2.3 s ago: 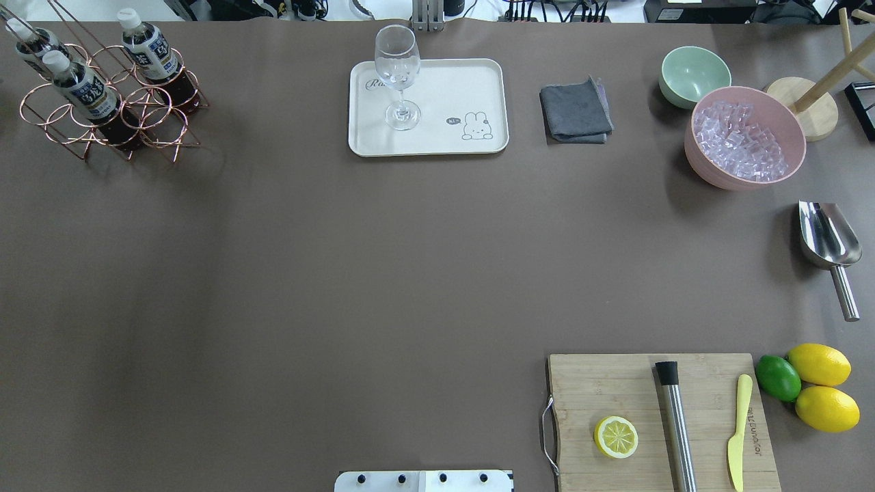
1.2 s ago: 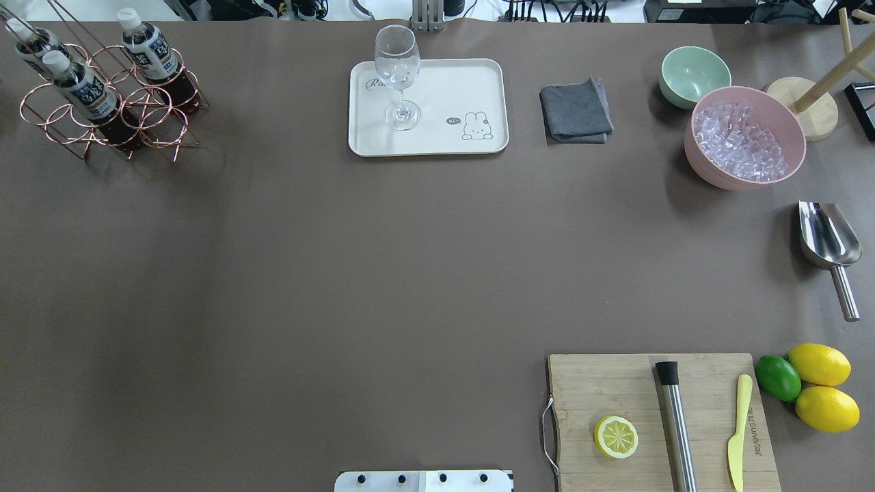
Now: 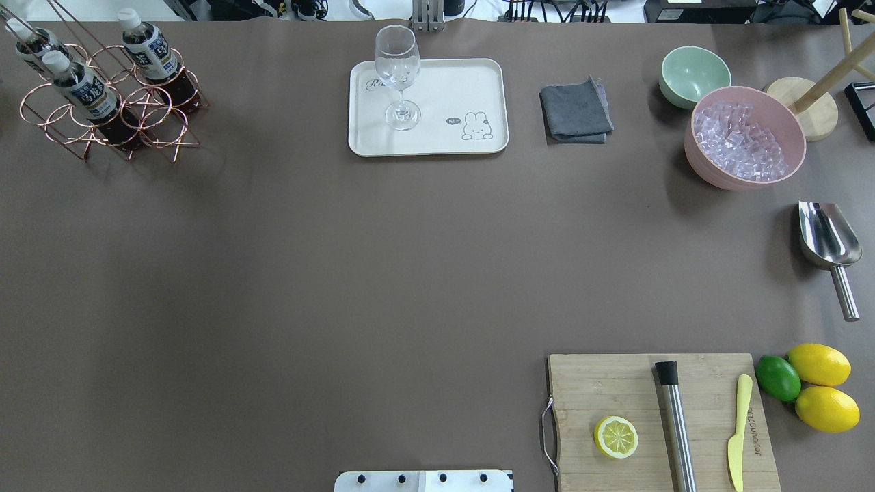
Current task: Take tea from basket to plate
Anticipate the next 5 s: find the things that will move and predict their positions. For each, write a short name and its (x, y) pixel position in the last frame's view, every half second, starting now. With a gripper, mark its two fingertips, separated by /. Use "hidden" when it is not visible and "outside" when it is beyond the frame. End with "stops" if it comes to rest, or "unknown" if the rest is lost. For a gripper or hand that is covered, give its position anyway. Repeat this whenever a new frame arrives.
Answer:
copper wire basket: (107, 96) (107, 96) (107, 96) (107, 96) (107, 96) (107, 96) (105, 95) (96, 93) (78, 92) (106, 141) (222, 195)
tea bottle with white cap: (161, 64) (161, 64) (161, 64) (161, 64) (161, 64) (161, 64) (160, 63) (148, 56) (127, 48) (164, 88) (272, 141)
tea bottle with white cap: (94, 102) (94, 102) (94, 102) (94, 102) (94, 102) (94, 102) (93, 102) (85, 100) (58, 99) (85, 145) (210, 209)
tea bottle with white cap: (53, 66) (53, 66) (53, 66) (53, 66) (53, 66) (53, 66) (52, 65) (41, 59) (12, 55) (31, 103) (146, 163)
robot's left gripper: outside outside outside outside outside outside/(5, 14) outside/(19, 13) outside outside outside (114, 78)/(113, 94)

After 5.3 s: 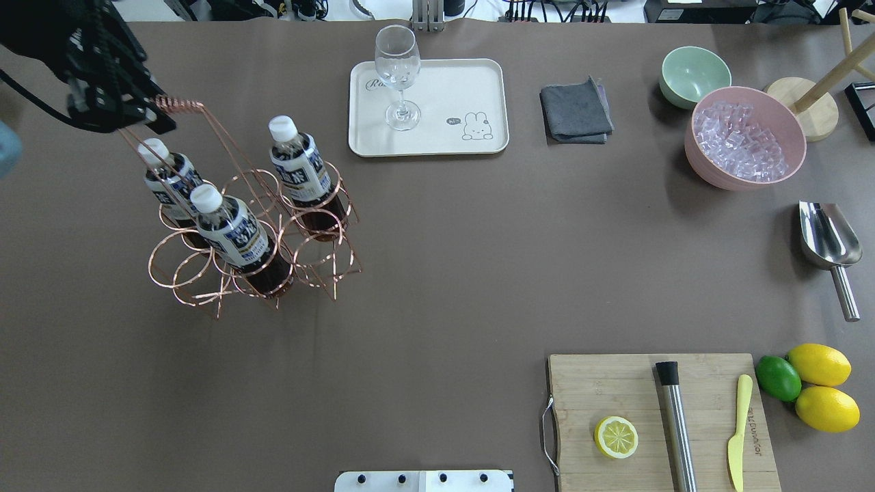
copper wire basket: (250, 228) (320, 240) (374, 256) (390, 247) (396, 253) (401, 265) (403, 270) stops
tea bottle with white cap: (309, 180) (372, 192) (424, 211) (440, 201) (445, 208) (449, 217) (450, 221) stops
tea bottle with white cap: (242, 243) (314, 259) (371, 274) (389, 264) (394, 273) (400, 285) (401, 289) stops
tea bottle with white cap: (182, 194) (253, 213) (311, 228) (328, 218) (332, 225) (337, 239) stops
robot's left gripper: (202, 134)/(202, 150) (277, 163)/(277, 178) (343, 174)/(344, 189) (368, 174)/(370, 189) (375, 187)/(376, 202) (377, 192)/(378, 207) (375, 193)/(377, 208) (376, 194)/(377, 208) (377, 193)/(378, 208) (370, 197)/(371, 211) (370, 197)/(371, 212)
robot's right gripper: outside outside outside outside outside outside outside outside (808, 129)/(868, 144) (667, 113)/(726, 143) (547, 123)/(608, 157)

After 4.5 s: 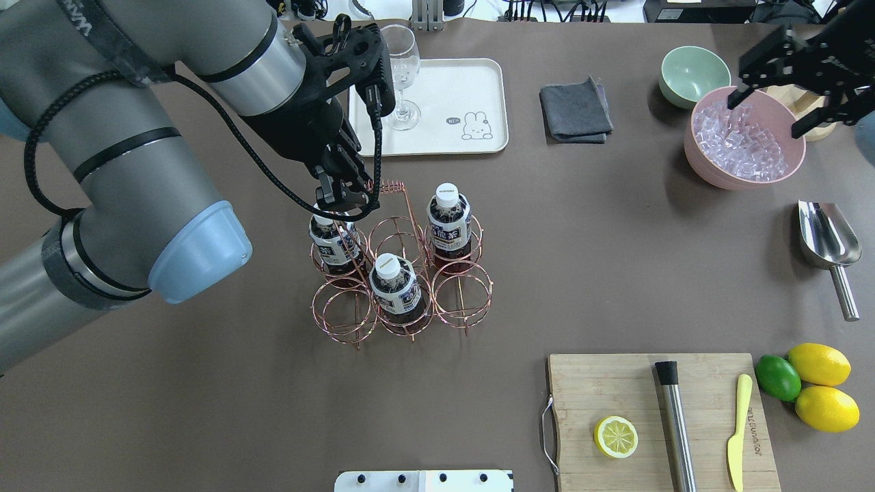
copper wire basket: (402, 273) (401, 273) (400, 273) (399, 273) (399, 273) (401, 273) (403, 272) (403, 272) (402, 271) (410, 232) (325, 184)
tea bottle with white cap: (451, 227) (450, 227) (449, 227) (448, 227) (448, 227) (448, 226) (457, 199) (477, 135) (488, 78) (487, 70) (481, 78)
tea bottle with white cap: (399, 292) (398, 292) (397, 292) (396, 292) (396, 292) (398, 292) (401, 292) (401, 292) (398, 291) (405, 256) (319, 206)
tea bottle with white cap: (338, 246) (337, 245) (337, 245) (336, 245) (336, 245) (337, 245) (338, 246) (338, 246) (337, 245) (339, 215) (247, 174)
robot's left gripper: (370, 197)/(371, 211) (370, 197)/(371, 212) (371, 197)/(372, 211) (372, 196)/(373, 210) (372, 195)/(373, 210) (371, 196)/(372, 210) (371, 196)/(373, 211) (372, 197)/(373, 211) (374, 193)/(375, 208) (363, 169)/(365, 185) (273, 99)/(275, 115)
robot's right gripper: (663, 114)/(722, 143) (544, 123)/(605, 158) (460, 153)/(521, 185) (426, 158)/(482, 186) (423, 187)/(471, 208) (435, 196)/(459, 207) (445, 171)/(468, 183) (489, 70)/(514, 88) outside/(514, 4) (484, 18)/(504, 28) (480, 42)/(499, 48)

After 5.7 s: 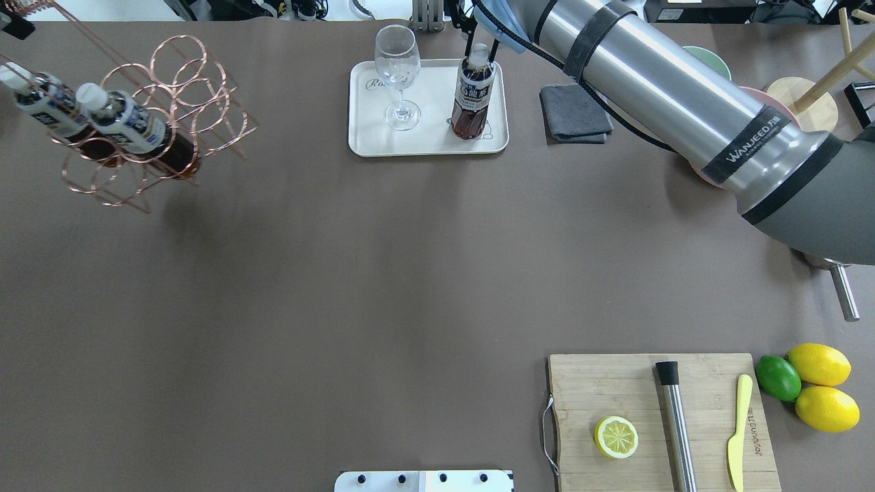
copper wire basket: (150, 118) (99, 124) (60, 99) (78, 70) (76, 85) (99, 92) stops
tea bottle with white cap: (141, 133) (87, 132) (39, 104) (58, 76) (58, 89) (84, 98) (90, 101) stops
tea bottle with white cap: (62, 113) (25, 116) hidden (8, 55) (14, 56) (42, 58) stops
robot's left gripper: (20, 19)/(26, 33) outside outside outside outside outside outside outside outside outside outside
robot's right gripper: (467, 55)/(488, 60) (447, 30)/(502, 44) (549, 40)/(611, 50) (777, 111)/(835, 111) outside outside outside outside outside outside outside

